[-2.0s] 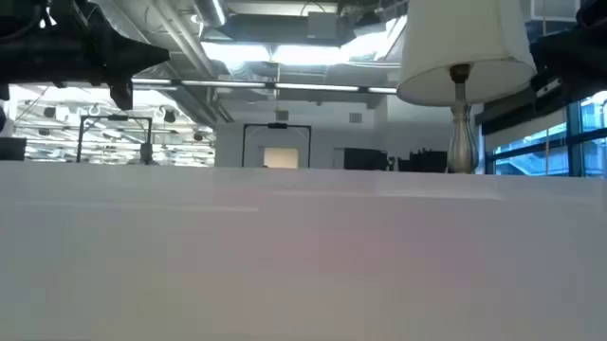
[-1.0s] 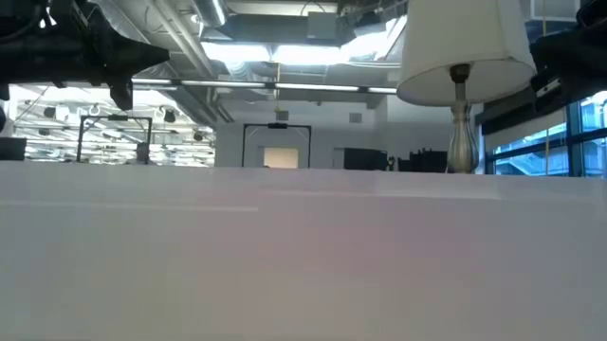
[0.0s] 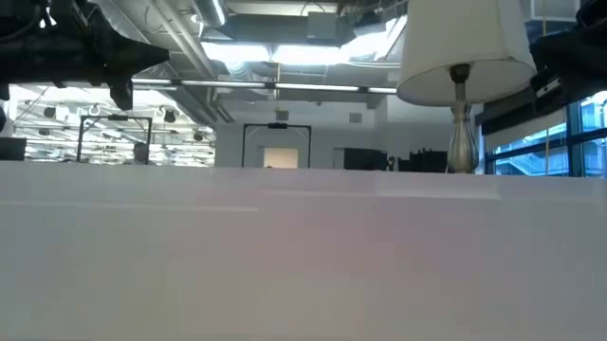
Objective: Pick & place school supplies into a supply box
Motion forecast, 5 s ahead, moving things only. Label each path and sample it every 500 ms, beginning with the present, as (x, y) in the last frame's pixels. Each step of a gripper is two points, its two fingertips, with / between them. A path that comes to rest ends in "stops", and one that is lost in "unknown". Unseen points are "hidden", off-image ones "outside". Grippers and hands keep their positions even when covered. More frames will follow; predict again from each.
robot's left gripper: (171, 56)/(171, 55) (171, 55)/(171, 55) (171, 55)/(171, 55) (171, 56)/(171, 56) (175, 70)/(173, 55) (189, 42)/(187, 24) (272, 87)/(274, 76) (299, 161)/(300, 157) (282, 210)/(283, 210) (281, 211)/(282, 210) (275, 228)/(276, 228)
robot's right gripper: (536, 43)/(531, 47) (527, 49)/(522, 53) (526, 49)/(522, 54) (526, 49)/(522, 53) (507, 64)/(504, 68) (495, 77)/(494, 81) (493, 83)/(492, 86) (493, 83)/(493, 86) (493, 88)/(493, 91) stops

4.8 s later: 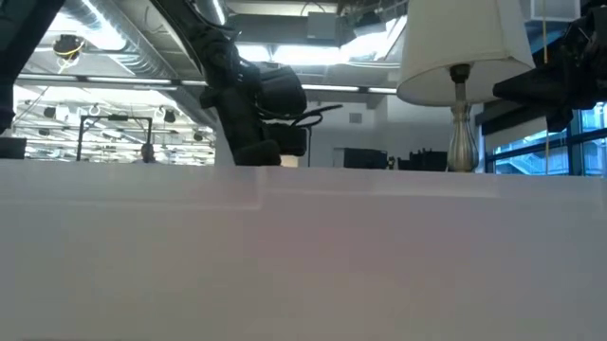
yellow pen: hidden hidden hidden (240, 155) (302, 51) (356, 113) hidden hidden hidden hidden hidden
translucent plastic supply box: (351, 256) (351, 256) (351, 256) (351, 256) (351, 256) (351, 256) (343, 255) (330, 253) (324, 251) (315, 253) (309, 254)
robot's left gripper: (278, 224)/(279, 224) (268, 231)/(268, 231) (267, 223)/(267, 223) (285, 151)/(285, 146) (363, 39)/(364, 28) (458, 83)/(467, 71) (416, 210)/(426, 203) (377, 245)/(383, 243) (378, 244)/(390, 239) (382, 213)/(405, 189) (437, 0)/outside
robot's right gripper: (493, 88)/(493, 91) (493, 88)/(493, 91) (493, 88)/(493, 91) (493, 89)/(493, 92) (493, 89)/(493, 91) (493, 88)/(493, 91) (497, 78)/(496, 82) (507, 65)/(505, 69) (521, 52)/(517, 57) (521, 52)/(517, 58) (526, 45)/(512, 65)

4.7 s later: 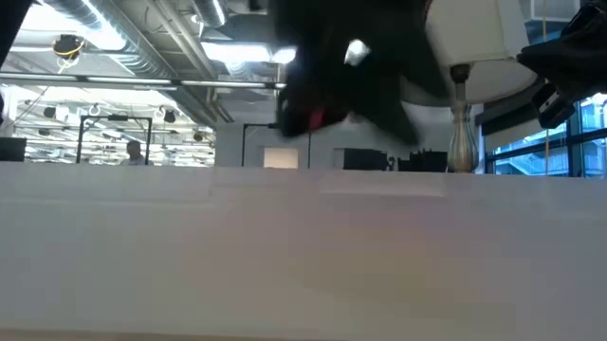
robot's left gripper: (424, 125)/(449, 85) outside outside outside outside outside outside outside outside outside outside
robot's right gripper: (521, 52)/(517, 58) (529, 18)/(510, 50) outside outside outside outside outside outside outside outside outside

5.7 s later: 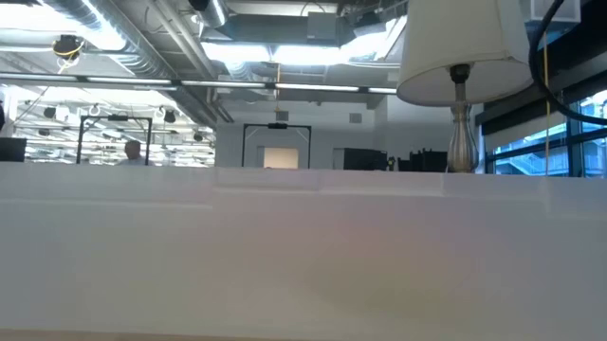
blue pen: hidden hidden hidden hidden (580, 26) hidden hidden (402, 129) hidden hidden hidden
translucent plastic supply box: (309, 254) (309, 254) (309, 254) (309, 254) (309, 254) (309, 254) (309, 254) (311, 254) (321, 252) (326, 252) (330, 252)
robot's right gripper: outside outside outside outside outside outside outside (460, 193)/(457, 197) (496, 284)/(491, 284) (504, 285)/(493, 284) (436, 159)/(429, 180)

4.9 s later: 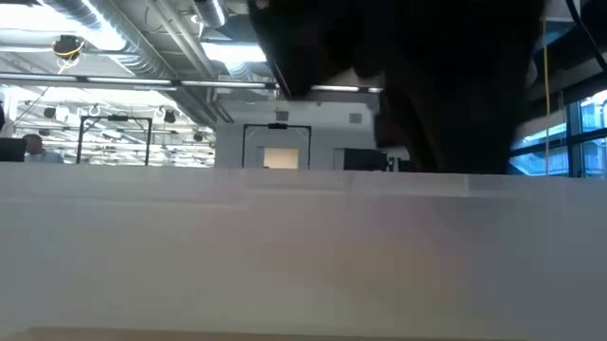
robot's right gripper: (479, 220)/(466, 231) outside outside outside outside outside outside outside outside outside outside

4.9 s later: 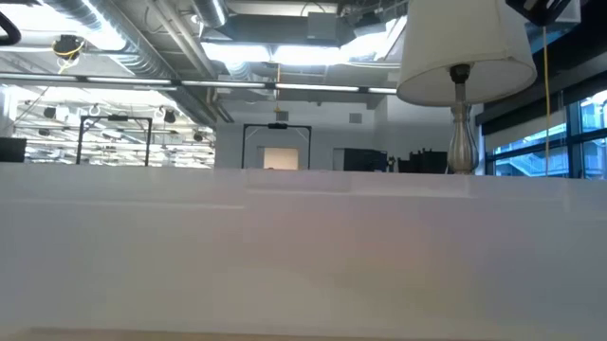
yellow highlighter: hidden hidden hidden hidden (269, 76) (288, 128) (307, 179) (327, 212) (351, 217) hidden hidden
robot's left gripper: outside outside outside outside (243, 126)/(234, 120) (220, 221)/(207, 219) (237, 237)/(221, 238) (227, 235)/(202, 236) (278, 167)/(257, 163) (271, 166)/(245, 160) (269, 137)/(237, 115)

